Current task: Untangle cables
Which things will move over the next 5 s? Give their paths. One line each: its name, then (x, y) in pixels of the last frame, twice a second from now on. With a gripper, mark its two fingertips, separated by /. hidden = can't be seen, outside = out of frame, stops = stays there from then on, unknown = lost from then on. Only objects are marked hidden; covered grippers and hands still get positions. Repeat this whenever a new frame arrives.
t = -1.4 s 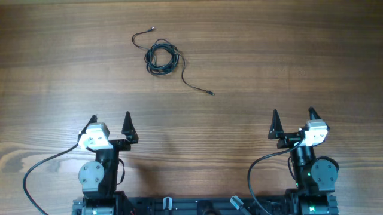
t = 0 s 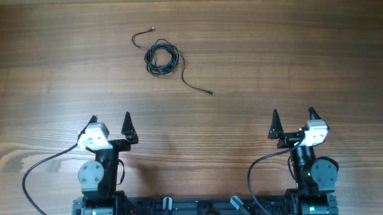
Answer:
robot's left gripper: (95, 117)/(126, 113) (76, 110)/(112, 105) (101, 82)/(133, 78) (123, 85)/(148, 77) (126, 86)/(150, 75) (129, 88)/(151, 74) (154, 76)/(154, 76) (164, 77)/(164, 77) (161, 67)/(163, 67) (159, 77)/(184, 69) (164, 80)/(182, 76)

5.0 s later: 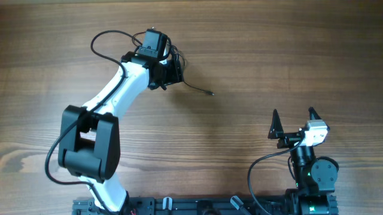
coiled black cable bundle: (164, 59) (164, 59) (164, 59) (164, 59) (164, 59) (164, 59) (164, 59) (164, 59) (164, 59) (165, 60) (168, 67)
robot's left gripper: (164, 80)/(182, 76) (156, 69)/(170, 63) (143, 77)/(158, 68) (131, 74)/(145, 59) (138, 79)/(154, 61) (139, 81)/(155, 63) (136, 74)/(153, 57) (132, 79)/(149, 62) (135, 71)/(152, 55) (149, 72)/(156, 66) (154, 76)/(155, 75)

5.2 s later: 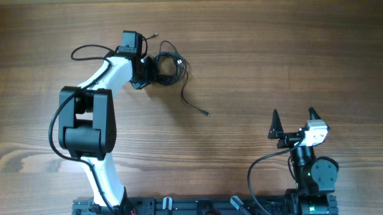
coiled black cable bundle: (170, 70) (174, 78) (170, 83) (166, 88) stops
robot's left gripper: (154, 79)/(154, 79) (155, 80)/(155, 80) (148, 83)/(153, 80) (137, 90)/(161, 77) (139, 80)/(162, 64) (149, 84)/(160, 77) (173, 93)/(185, 90) (145, 71)/(170, 61) (136, 81)/(160, 70) (154, 90)/(170, 85) (158, 91)/(182, 85)

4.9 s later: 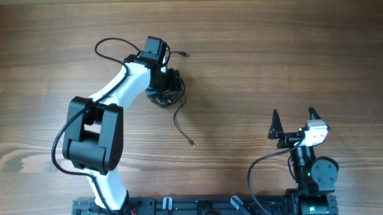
coiled black cable bundle: (168, 90) (168, 90) (168, 90) (175, 90) (186, 90) (189, 90) (189, 90) (190, 90) (194, 89) stops
robot's left gripper: (160, 91)/(180, 86) (152, 88)/(177, 83) (146, 83)/(172, 78) (155, 90)/(166, 87) (170, 94)/(182, 91) (157, 86)/(180, 77) (157, 88)/(165, 85) (168, 91)/(170, 91) (162, 91)/(177, 87) (153, 88)/(177, 82) (154, 88)/(176, 82)

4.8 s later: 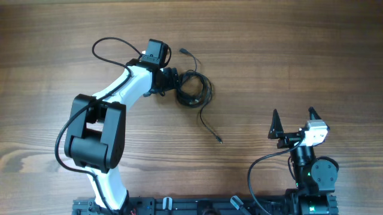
robot's left gripper: (154, 88)/(175, 82) (151, 88)/(176, 81) (145, 86)/(169, 79) (144, 85)/(169, 78) (145, 84)/(167, 77) (144, 84)/(167, 77) (149, 84)/(163, 80) (160, 89)/(161, 89) (172, 97)/(174, 96) (181, 101)/(181, 101) (155, 79)/(161, 76)

